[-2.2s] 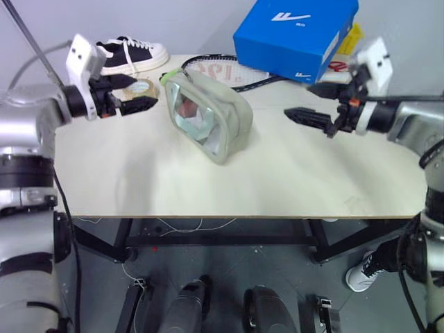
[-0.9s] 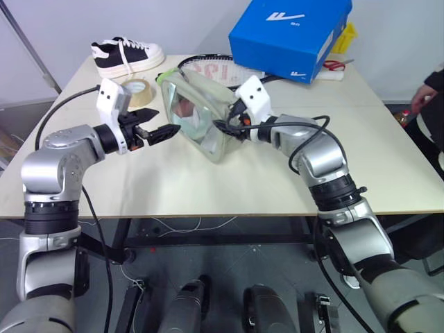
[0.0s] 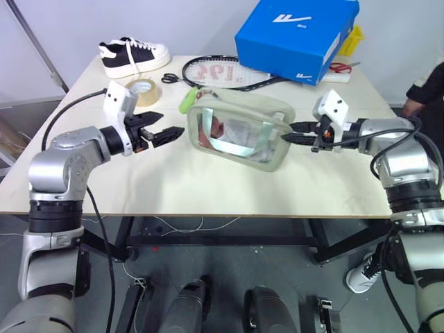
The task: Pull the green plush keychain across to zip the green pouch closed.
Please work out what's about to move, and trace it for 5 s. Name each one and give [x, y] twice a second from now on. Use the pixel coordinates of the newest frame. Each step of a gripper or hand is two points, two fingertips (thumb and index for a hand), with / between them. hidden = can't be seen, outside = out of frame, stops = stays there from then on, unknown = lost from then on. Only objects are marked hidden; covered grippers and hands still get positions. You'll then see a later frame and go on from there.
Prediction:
green zip pouch with clear window: [241, 128] [242, 127] [238, 127] [235, 128] [233, 131] [230, 133] [229, 134] [226, 136] [219, 139] stops
green plush keychain: [189, 100] [190, 99] [186, 100] [183, 101] [181, 103] [178, 105] [177, 106] [173, 110] [162, 120] [161, 122] [159, 123]
left gripper: [164, 115]/[185, 129] [163, 116]/[184, 130] [162, 116]/[183, 131] [143, 111]/[166, 126] [140, 108]/[164, 123] [143, 106]/[166, 121] [146, 107]/[168, 123] [148, 108]/[170, 123] [148, 108]/[170, 123] [144, 108]/[167, 123] [143, 109]/[165, 124]
right gripper: [289, 126]/[280, 137] [252, 102]/[242, 119] [241, 104]/[236, 111] [238, 109]/[235, 113] [230, 112]/[228, 116] [225, 112]/[224, 116] [226, 115]/[224, 121] [225, 120]/[222, 127] [229, 121]/[225, 135] [256, 114]/[248, 141] [273, 123]/[268, 136]
human hand: [408, 116]/[402, 119] [430, 141]/[424, 144] [427, 123]/[422, 129] [411, 113]/[405, 121] [411, 116]/[405, 124] [417, 116]/[411, 123] [411, 116]/[406, 124] [406, 116]/[400, 125] [408, 118]/[402, 125] [416, 123]/[409, 130] [409, 109]/[404, 116]

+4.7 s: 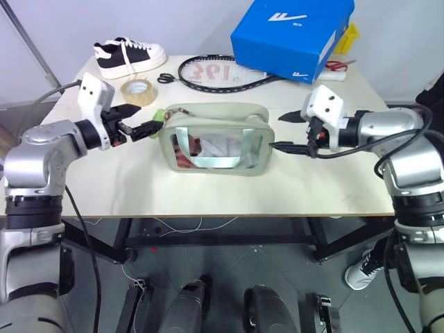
green plush keychain: [158, 123] [159, 123] [160, 121] [185, 103] [203, 106] [201, 105] [199, 105] [198, 105] [199, 105] [204, 104] [268, 84]
left gripper: [142, 108]/[164, 123] [144, 110]/[166, 125] [147, 123]/[164, 135] [171, 108]/[178, 115] [188, 112]/[190, 116] [183, 119]/[184, 122] [178, 126]/[178, 129] [176, 129]/[177, 132] [180, 130]/[181, 132] stops
right gripper: [277, 119]/[268, 144] [270, 126]/[268, 130] [271, 127]/[269, 131] [270, 127]/[268, 131] [268, 127]/[266, 131] [268, 128]/[266, 132] [268, 128]/[266, 132] [276, 111]/[268, 134] [219, 81]/[201, 96] [209, 104]/[207, 107] [275, 84]/[273, 87]
human hand: outside [409, 109]/[404, 116] [408, 109]/[402, 116] [414, 114]/[408, 120] [415, 114]/[409, 121] [416, 116]/[410, 123] [416, 118]/[410, 126] outside [409, 112]/[403, 121] [409, 115]/[403, 124] [427, 111]/[421, 116]

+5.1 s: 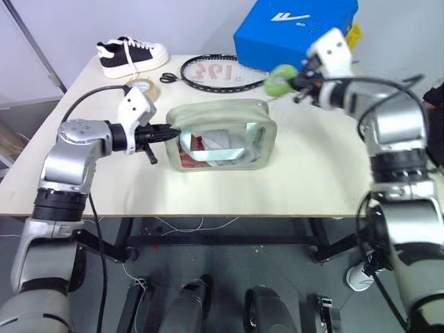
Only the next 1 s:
green plush keychain: [281, 80] [287, 135] [293, 137]
right gripper: [289, 80]/[287, 83] [280, 138]/[277, 142] [302, 133]/[291, 143]
human hand: [430, 110]/[425, 114] [427, 121]/[420, 129] outside

